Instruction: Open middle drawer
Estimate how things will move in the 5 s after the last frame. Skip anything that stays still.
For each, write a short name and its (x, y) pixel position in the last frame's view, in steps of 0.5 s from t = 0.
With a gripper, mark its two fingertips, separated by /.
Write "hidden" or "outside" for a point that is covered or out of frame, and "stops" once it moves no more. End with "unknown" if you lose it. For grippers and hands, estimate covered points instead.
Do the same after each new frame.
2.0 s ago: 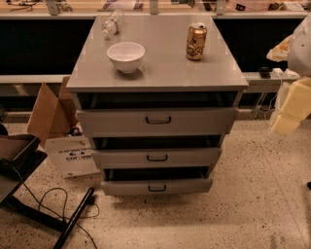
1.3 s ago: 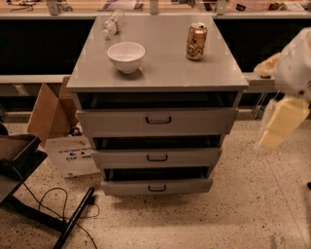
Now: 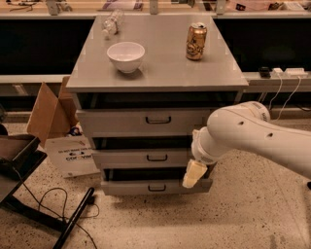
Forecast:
grey drawer with black handle: (157, 152) (157, 152) (157, 152) (157, 152) (157, 152) (157, 152) (157, 152) (157, 152) (157, 154) (157, 157) (157, 159)
robot gripper: (187, 185)/(195, 133) (188, 186)/(196, 135) (193, 187)/(198, 138) (198, 186)/(200, 140) (197, 185)/(198, 142) (195, 183)/(196, 142) (191, 180)/(192, 142) (188, 173)/(190, 149) (190, 166)/(192, 155) (194, 164)/(194, 158) (197, 165)/(197, 160)

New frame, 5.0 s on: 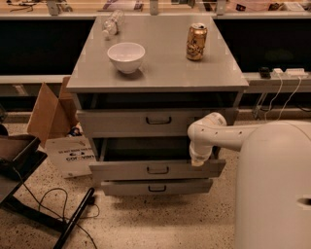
robot gripper: (197, 165)/(197, 160) (196, 170)/(197, 151) (195, 174)/(197, 142) (194, 179)/(196, 138) (190, 184)/(193, 144) (188, 188)/(190, 148) (189, 187)/(190, 148) (192, 186)/(193, 156) (194, 179)/(195, 166) (195, 180)/(195, 169) (195, 180)/(195, 169)

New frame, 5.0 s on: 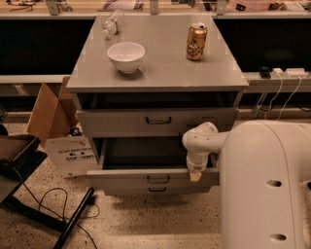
grey drawer with black handle: (157, 164) (158, 166) (158, 167) (158, 168) (158, 168) (158, 169) (158, 170) (158, 171) (158, 172) (158, 177) (158, 179)
robot gripper: (195, 180)/(195, 169) (197, 183)/(197, 173) (197, 185)/(197, 175) (198, 186)/(198, 176) (199, 187)/(199, 177) (200, 189)/(200, 179) (202, 192)/(202, 181) (203, 194)/(203, 184) (202, 196)/(202, 187) (205, 201)/(205, 194) (206, 202)/(206, 197)

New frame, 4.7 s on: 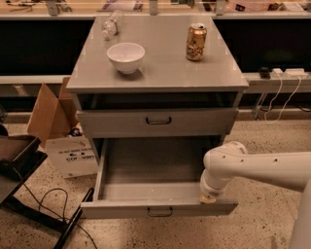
grey drawer with black handle: (158, 179) (158, 179) (158, 179) (158, 179) (158, 179) (158, 179) (158, 180) (159, 182) (159, 186) (159, 191) (159, 196)
robot gripper: (206, 202)/(206, 196) (206, 203)/(206, 197) (206, 203)/(206, 197) (206, 208)/(206, 191) (206, 222)/(207, 173) (206, 222)/(207, 173) (207, 229)/(209, 187) (210, 232)/(212, 204) (213, 226)/(213, 215) (216, 233)/(216, 222) (218, 240)/(218, 230)

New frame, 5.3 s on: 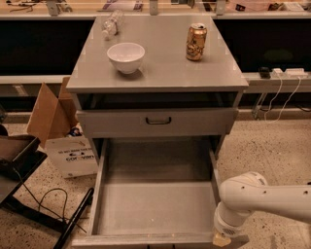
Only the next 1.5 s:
robot gripper: (220, 245)/(220, 234) (220, 245)/(220, 234) (220, 245)/(220, 234) (221, 247)/(221, 214)

